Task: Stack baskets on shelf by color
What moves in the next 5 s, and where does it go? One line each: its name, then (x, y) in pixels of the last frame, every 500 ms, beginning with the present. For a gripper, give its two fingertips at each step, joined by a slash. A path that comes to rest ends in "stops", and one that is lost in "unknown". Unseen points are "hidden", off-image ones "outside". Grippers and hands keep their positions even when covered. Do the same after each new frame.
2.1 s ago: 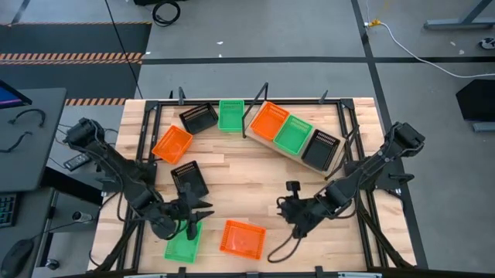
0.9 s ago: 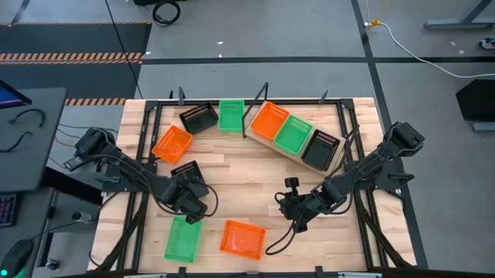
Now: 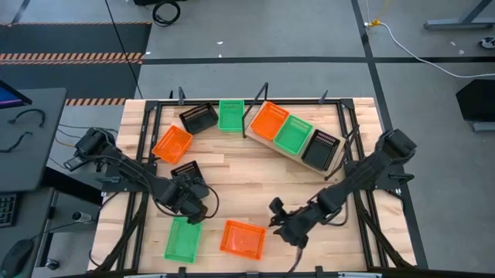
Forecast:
orange plastic basket: (243, 239) (239, 241) (239, 238) (238, 234) (238, 225) (239, 208) (239, 190) (239, 179) (242, 178) (248, 174) (255, 170)
robot's left gripper: (198, 194)/(201, 202) (200, 194)/(204, 201) (201, 194)/(205, 201) (202, 194)/(206, 201) (202, 194)/(206, 201) (202, 194)/(206, 201) (208, 199)/(212, 206) (229, 196)/(231, 205) (240, 193)/(242, 202) (240, 193)/(241, 199) (251, 185)/(251, 185)
robot's right gripper: (273, 233)/(268, 226) (266, 238)/(258, 230) (265, 243)/(257, 237) (265, 241)/(261, 238) (259, 226)/(258, 226) (262, 199)/(262, 199) (252, 191)/(251, 185) (282, 190)/(281, 182) (294, 191)/(294, 183) stops

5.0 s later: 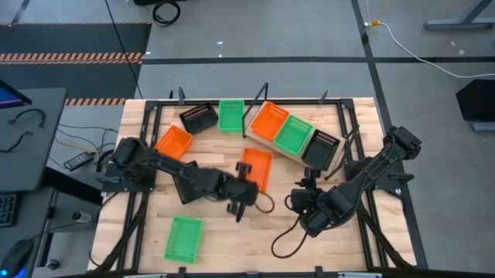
orange plastic basket: (255, 170) (266, 125) (271, 114) (274, 111) (273, 113) (271, 117) stops
robot's left gripper: (251, 185)/(251, 185) (261, 141)/(261, 141) (263, 130)/(263, 130) (265, 128)/(265, 128) (265, 131)/(265, 132) (263, 131)/(262, 132) (266, 122)/(264, 128) (257, 130)/(255, 137) (229, 150)/(230, 157) (248, 166)/(249, 172) (239, 173)/(240, 179)
robot's right gripper: (295, 191)/(296, 183) (299, 196)/(300, 187) (300, 180)/(301, 172) (299, 177)/(300, 170) (298, 175)/(300, 167) (298, 175)/(300, 167) (298, 175)/(300, 167) (298, 175)/(300, 168) (295, 172)/(297, 164) (299, 172)/(300, 165) (294, 183)/(294, 176)

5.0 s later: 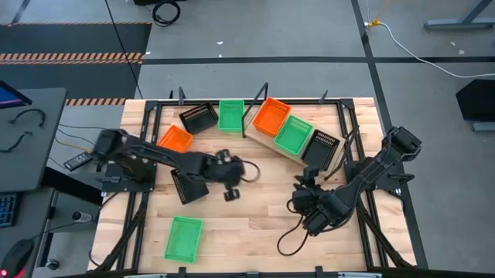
black plastic basket: (189, 182) (189, 182) (189, 182) (190, 180) (191, 173) (192, 171) (194, 165) (195, 161) (195, 162) (205, 164) (227, 168)
robot's left gripper: (239, 173)/(240, 179) (208, 168)/(211, 174) (199, 174)/(202, 179) (199, 199)/(202, 204) (196, 201)/(198, 206) (189, 192)/(191, 197) (184, 184)/(186, 191) (191, 181)/(193, 187) (186, 168)/(188, 181) (199, 180)/(199, 180) (233, 184)/(233, 184)
robot's right gripper: (294, 183)/(294, 176) (267, 191)/(265, 183) (249, 192)/(247, 184) (256, 185)/(254, 177) (260, 186)/(259, 178) (261, 186)/(260, 178) (262, 186)/(260, 178) (262, 186)/(260, 178) (263, 188)/(261, 180) (267, 188)/(266, 180) (286, 190)/(284, 182)

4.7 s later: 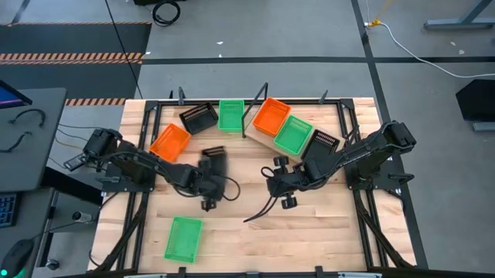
black plastic basket: (213, 164) (236, 170) (261, 176) (266, 181) (265, 181) stops
robot's left gripper: (217, 183)/(217, 183) (238, 189)/(238, 189) (264, 196)/(264, 196) (264, 198)/(265, 203) (247, 180)/(247, 191) (245, 166)/(246, 175) (243, 155)/(244, 163) (230, 166)/(232, 173) (224, 177)/(225, 183) (223, 183)/(223, 190) (223, 186)/(223, 193)
robot's right gripper: (274, 187)/(272, 179) (291, 192)/(290, 184) (314, 196)/(314, 187) (313, 196)/(314, 187) (300, 203)/(301, 194) (278, 201)/(278, 193) (269, 206)/(269, 197) (263, 207)/(263, 198) (257, 201)/(258, 192) (257, 198)/(257, 196) (253, 202)/(253, 201)

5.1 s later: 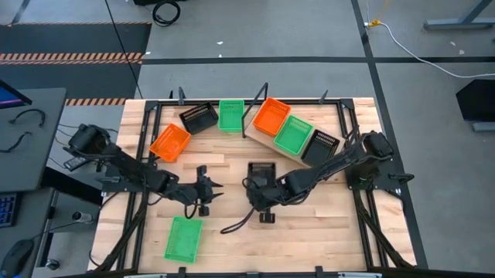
black plastic basket: (261, 180) (299, 154) (322, 149) (325, 144) (323, 147) (321, 149) (321, 149) (319, 152) stops
robot's right gripper: (256, 197)/(256, 196) (291, 170)/(291, 170) (308, 163)/(308, 163) (313, 158)/(313, 158) (311, 160)/(311, 159) (309, 160)/(310, 158) (309, 162)/(312, 158) (310, 171)/(312, 166) (310, 162)/(312, 158) (296, 185)/(297, 179) (301, 184)/(302, 179)

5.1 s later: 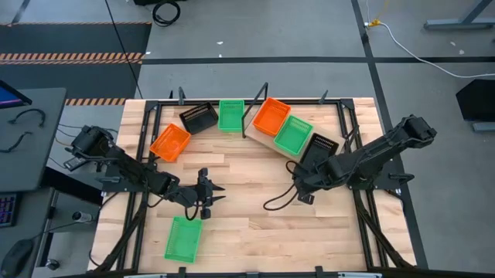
robot's left gripper: (225, 190)/(225, 196) (225, 190)/(225, 196) (225, 188)/(225, 194) (222, 160)/(225, 166) (212, 128)/(215, 133) (192, 133)/(195, 138) (177, 149)/(180, 154) (177, 151)/(181, 157) (172, 147)/(176, 153) (172, 143)/(179, 151) (177, 153)/(179, 156)
robot's right gripper: (300, 181)/(302, 176) (303, 172)/(305, 167) (301, 172)/(303, 167) (289, 176)/(291, 170) (290, 180)/(291, 174) stops

